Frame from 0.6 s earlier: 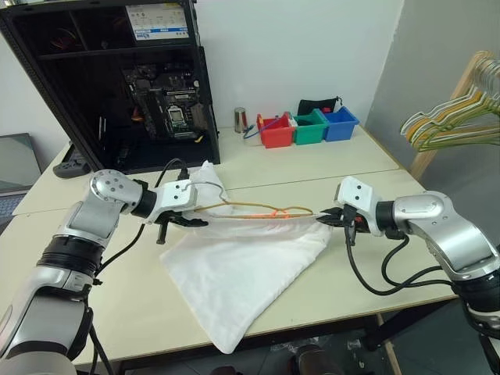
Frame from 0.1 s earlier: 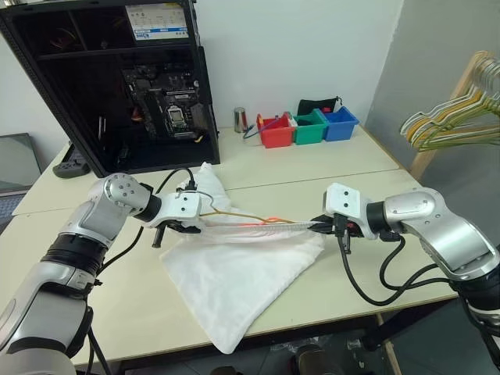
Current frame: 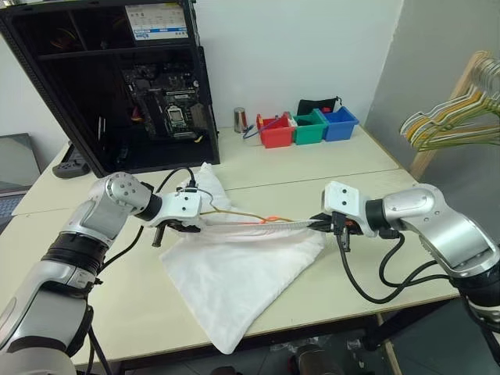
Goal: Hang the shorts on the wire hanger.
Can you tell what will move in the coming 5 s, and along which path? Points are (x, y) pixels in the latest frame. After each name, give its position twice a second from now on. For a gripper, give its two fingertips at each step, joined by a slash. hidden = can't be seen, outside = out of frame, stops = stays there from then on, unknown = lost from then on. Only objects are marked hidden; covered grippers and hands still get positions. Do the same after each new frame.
white shorts: (236, 257) (244, 251) (251, 245) (254, 245) (260, 242) (262, 239) (262, 238) (268, 235) (299, 229) (364, 222) (428, 216)
yellow wire hanger: (237, 216) (245, 210) (251, 206) (253, 204) (254, 202) (256, 202) (257, 202) (273, 191) (287, 179) hidden hidden
left gripper: (201, 230)/(200, 224) (217, 221)/(216, 216) (231, 215)/(229, 210) (232, 212)/(230, 208) (233, 209)/(232, 204) (231, 209)/(230, 205) (234, 214)/(230, 198) (229, 209)/(227, 180) (248, 201)/(245, 165) (308, 201)/(301, 162) (368, 200)/(357, 160)
right gripper: (306, 227)/(309, 219) (304, 218)/(306, 213) (305, 215)/(307, 205) (317, 226)/(319, 194) (308, 223)/(312, 195) (311, 218)/(313, 201) (310, 216)/(312, 202) (318, 215)/(321, 203) (326, 214)/(330, 203) outside outside

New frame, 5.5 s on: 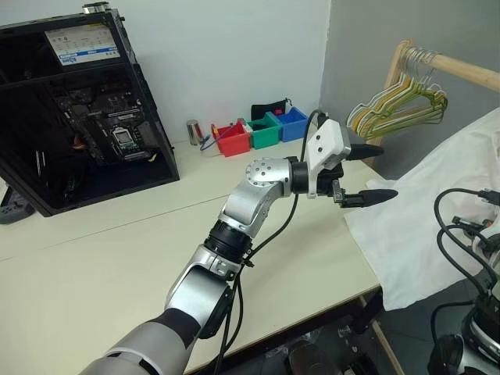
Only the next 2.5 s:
white shorts: (444, 211) (461, 227) (465, 232) (462, 231) (466, 239) (473, 246)
left gripper: (398, 193)/(385, 151) (412, 168)/(394, 127) (413, 163)/(395, 123) (403, 161)/(384, 121) (347, 153)/(328, 122) (284, 147)/(263, 127)

